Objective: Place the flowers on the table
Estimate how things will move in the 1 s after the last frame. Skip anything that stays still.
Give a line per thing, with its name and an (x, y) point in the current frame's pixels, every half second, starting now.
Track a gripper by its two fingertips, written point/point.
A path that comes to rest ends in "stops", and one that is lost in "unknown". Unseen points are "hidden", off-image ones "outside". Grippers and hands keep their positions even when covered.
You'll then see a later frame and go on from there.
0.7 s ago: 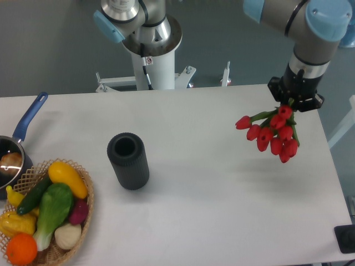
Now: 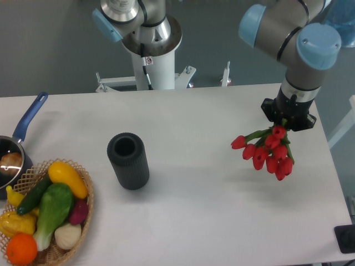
bunch of red tulips: (268, 151) (258, 160) (249, 170)
black robot gripper: (281, 123)/(288, 126) (268, 130)/(288, 139) (255, 136)/(287, 152)

